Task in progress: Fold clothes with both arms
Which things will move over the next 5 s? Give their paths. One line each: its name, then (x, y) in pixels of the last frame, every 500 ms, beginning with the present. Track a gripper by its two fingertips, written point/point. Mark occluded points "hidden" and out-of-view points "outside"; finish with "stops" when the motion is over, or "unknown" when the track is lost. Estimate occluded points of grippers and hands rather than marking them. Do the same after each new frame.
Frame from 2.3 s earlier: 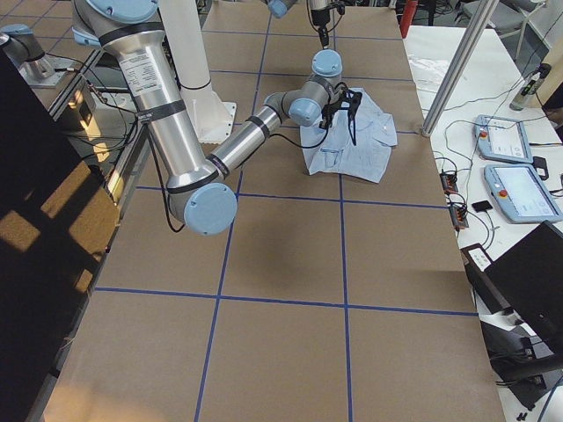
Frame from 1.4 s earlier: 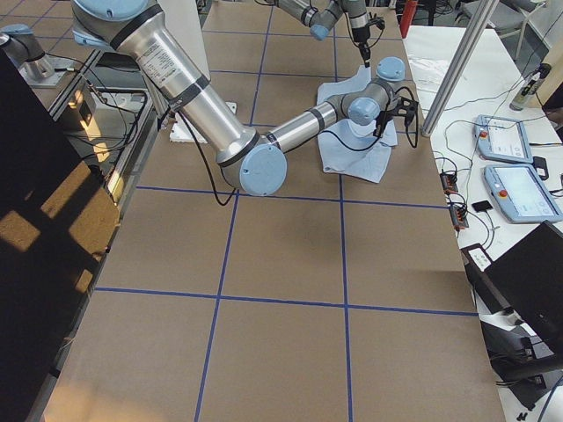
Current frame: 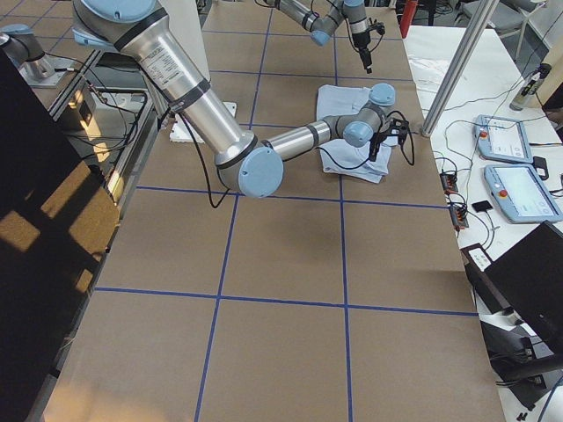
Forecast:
light blue shirt: (355, 132) (355, 132) (355, 132) (355, 132) (355, 132) (355, 132) (355, 132) (355, 132) (355, 132) (352, 134) (343, 140)
robot's left gripper: (366, 71)/(368, 74) (362, 64)/(365, 69) stops
robot's right gripper: (374, 150)/(372, 160) (356, 149)/(353, 168) (335, 158)/(333, 174) (336, 163)/(335, 174) (337, 165)/(336, 175) (335, 166)/(334, 173) (337, 169)/(337, 169) (338, 166)/(337, 172) (337, 167)/(337, 172) (337, 169)/(337, 170) (334, 162)/(334, 162)

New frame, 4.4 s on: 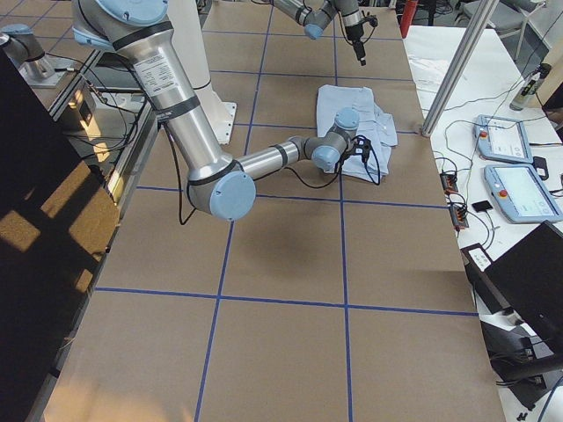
light blue shirt: (355, 132) (346, 139) (336, 145) (321, 153) (290, 161) (278, 164) stops
robot's left gripper: (359, 62)/(362, 67) (359, 62)/(362, 66) (358, 60)/(361, 64) (356, 59)/(360, 63) (355, 60)/(358, 64) (352, 62)/(355, 65) (335, 79)/(336, 83) (315, 99)/(314, 102) (311, 109)/(310, 112) (304, 116)/(303, 118) (303, 118)/(302, 120)
robot's right gripper: (337, 169)/(337, 170) (337, 165)/(337, 165) (309, 165)/(309, 166) (264, 174)/(264, 174) (219, 170)/(219, 170) (208, 157)/(208, 165) (245, 131)/(246, 152) (273, 123)/(274, 144) (282, 120)/(283, 142) stops

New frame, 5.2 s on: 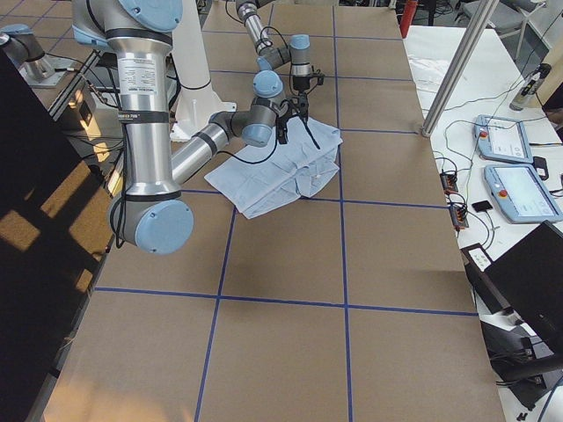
light blue shirt: (278, 164) (278, 164) (278, 163) (279, 163) (288, 152) (302, 146) (317, 140) (329, 135) stops
robot's left gripper: (303, 118)/(302, 120) (302, 117)/(301, 119) (302, 117)/(301, 118) (304, 109)/(304, 110) (317, 97)/(317, 97) (347, 99)/(347, 99) (375, 100)/(375, 100) (382, 98)/(383, 101) (383, 83)/(385, 89) (382, 78)/(384, 84) (363, 70)/(364, 75)
robot's right gripper: (285, 119)/(286, 141) (285, 120)/(286, 141) (285, 121)/(286, 143) (285, 122)/(286, 144) (286, 125)/(287, 147) (287, 126)/(288, 147) (290, 125)/(290, 146) (292, 124)/(292, 146) (298, 123)/(299, 144) (302, 120)/(302, 140) (300, 116)/(302, 134)

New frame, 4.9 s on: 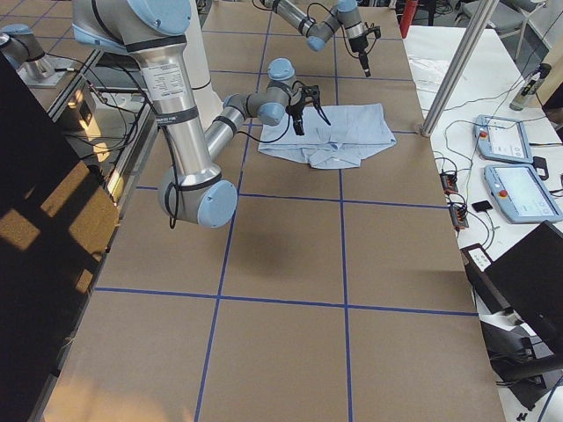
robot's left gripper: (367, 73)/(368, 78) (353, 63)/(353, 67) (352, 62)/(352, 67) (351, 63)/(351, 68) stops
robot's right gripper: (301, 116)/(302, 135) (296, 122)/(301, 136) (287, 124)/(294, 136) (277, 127)/(283, 138) (274, 129)/(280, 137) (275, 132)/(278, 137) (278, 134)/(278, 134) (284, 131)/(284, 131) (277, 157)/(277, 157) (283, 155)/(286, 163) (299, 129)/(305, 143)

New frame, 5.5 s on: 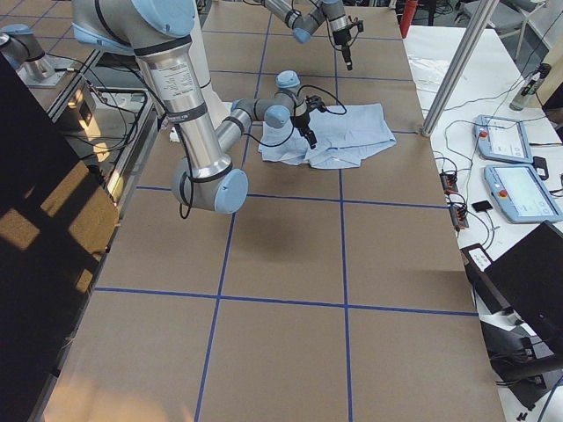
robot's right gripper: (303, 136)/(313, 148) (299, 145)/(310, 156) (297, 150)/(308, 161) (299, 151)/(310, 162) (304, 157)/(315, 168) (312, 174)/(324, 186) (326, 157)/(338, 169) (329, 141)/(341, 152) (327, 140)/(340, 151) (325, 145)/(338, 154) (330, 150)/(342, 160)

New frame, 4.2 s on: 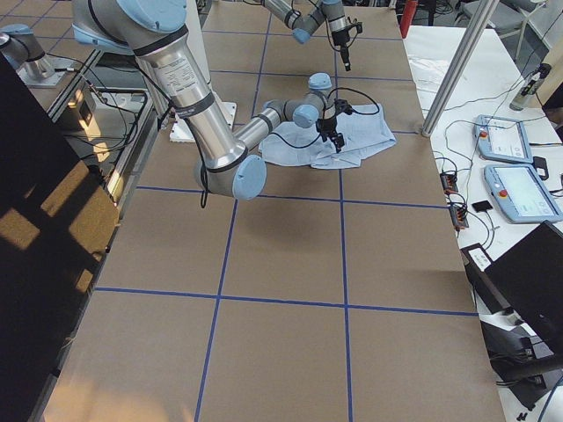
robot's left gripper: (347, 68)/(347, 72) (347, 68)/(347, 72) (347, 69)/(347, 73) (348, 69)/(348, 73) (347, 68)/(347, 71) (322, 75)/(323, 78) (283, 89)/(286, 93) (263, 101)/(267, 108) (262, 107)/(266, 114) (263, 111)/(266, 118) (265, 112)/(268, 118)
robot's right gripper: (325, 142)/(338, 152) (326, 148)/(338, 157) (335, 155)/(348, 164) (344, 170)/(358, 181) (346, 159)/(360, 172) (338, 152)/(350, 167) (321, 146)/(326, 165) (313, 141)/(315, 161) stops

